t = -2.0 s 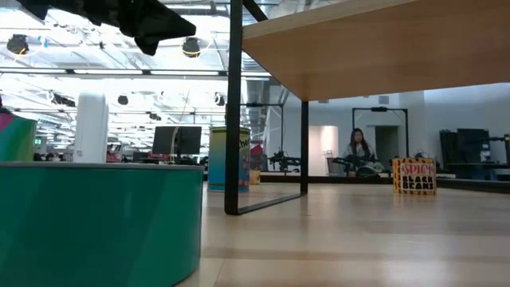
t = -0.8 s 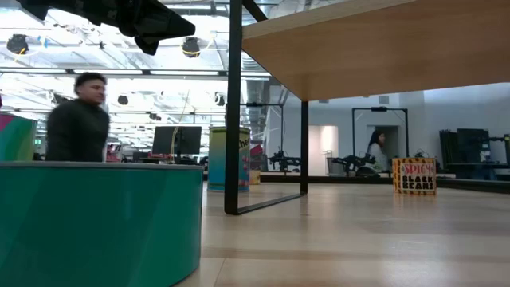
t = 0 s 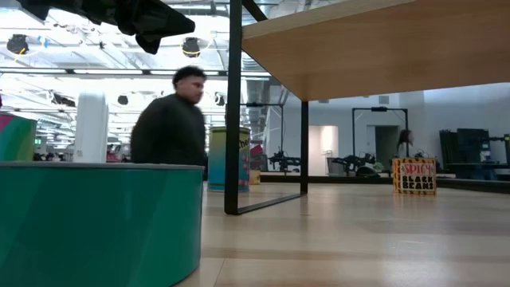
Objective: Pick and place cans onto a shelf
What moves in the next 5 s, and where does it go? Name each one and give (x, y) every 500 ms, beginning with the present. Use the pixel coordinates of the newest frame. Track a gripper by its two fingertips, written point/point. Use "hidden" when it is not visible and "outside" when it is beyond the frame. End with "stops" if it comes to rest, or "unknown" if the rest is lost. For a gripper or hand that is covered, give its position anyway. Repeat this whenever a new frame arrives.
robot's right gripper: outside outside (488, 4)/(478, 14) (459, 34)/(460, 39) (443, 42)/(446, 44) (436, 37)/(436, 37) (452, 7)/(449, 10) (508, 4)/(505, 7) outside (492, 7)/(488, 13) (467, 18)/(463, 28)

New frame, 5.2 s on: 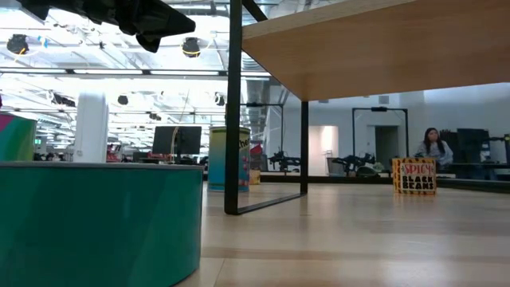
robot's left gripper: (193, 26)/(193, 26) (193, 28)/(193, 28) (193, 27)/(193, 27) (193, 28)/(193, 27) (193, 28)/(193, 28) (193, 28)/(193, 27) (193, 28)/(193, 28) (193, 28)/(193, 27) (193, 27)/(193, 27) (192, 23)/(192, 23) (196, 50)/(196, 50)
robot's right gripper: (454, 9)/(448, 20) outside (433, 20)/(433, 20) (472, 21)/(471, 22) outside outside outside outside outside outside outside

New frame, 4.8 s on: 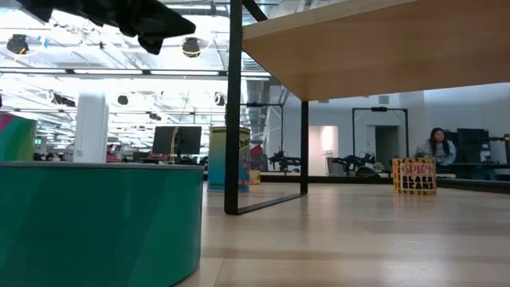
tall yellow and blue can: (229, 159) (229, 159) (230, 159) (227, 134) hidden hidden hidden hidden hidden hidden hidden
robot's left gripper: (194, 29)/(194, 29) (213, 85)/(212, 84) (228, 129)/(226, 131) (224, 122)/(224, 122) outside outside outside outside outside outside outside
robot's right gripper: outside outside outside outside (357, 14)/(356, 14) (376, 19)/(376, 19) (376, 28)/(376, 28) (376, 27)/(376, 27) (377, 28)/(376, 29) (377, 29)/(376, 29) (384, 37)/(384, 37)

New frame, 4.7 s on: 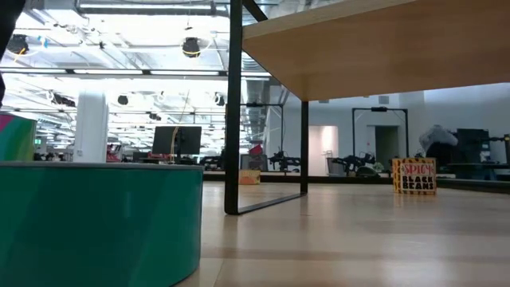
short orange can: (248, 177) (248, 177) (248, 177) (248, 177) (248, 177) (248, 177) (248, 177) (237, 157) (233, 75) (261, 5) (301, 7)
robot's left gripper: outside outside (248, 46)/(248, 46) (213, 99)/(213, 99) (230, 135)/(230, 135) (239, 159)/(238, 159) (245, 172)/(245, 174) (238, 160)/(238, 160) (230, 69)/(230, 69) outside outside
robot's right gripper: (377, 29)/(377, 29) (394, 38)/(394, 38) (398, 48)/(398, 48) (396, 49)/(396, 49) (397, 46)/(396, 47) (397, 48)/(396, 48) (397, 47)/(397, 47) (397, 48)/(396, 48) (397, 47)/(396, 48) (396, 52)/(396, 53) (396, 79)/(396, 80)

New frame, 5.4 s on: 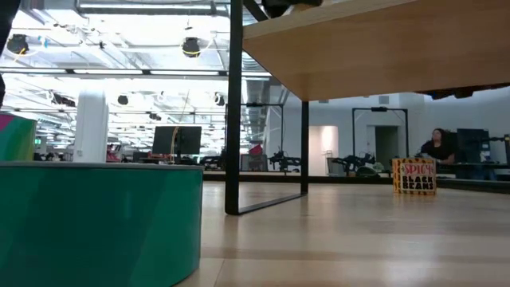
robot's left gripper: (314, 1)/(314, 1) outside (339, 22)/(339, 22) (338, 24)/(338, 20) outside (328, 22)/(328, 22) (331, 38)/(331, 38) outside outside (131, 20)/(131, 20) (46, 63)/(40, 60)
robot's right gripper: (394, 88)/(394, 88) (393, 81)/(393, 81) (393, 79)/(393, 79) (393, 78)/(393, 79) (393, 78)/(393, 79) (393, 76)/(392, 76) stops

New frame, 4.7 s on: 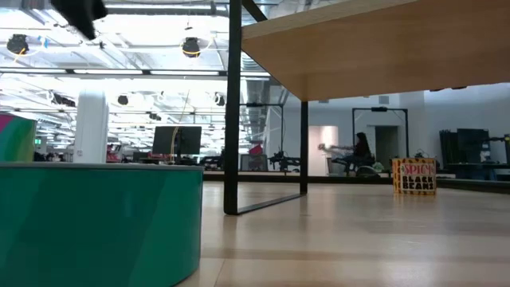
green and pink striped can: (6, 158) (6, 158) (2, 162) hidden hidden hidden hidden hidden hidden hidden (330, 2)
robot's left gripper: (92, 38)/(92, 38) (37, 80)/(26, 77) (20, 125)/(0, 126) outside outside outside outside outside outside outside outside

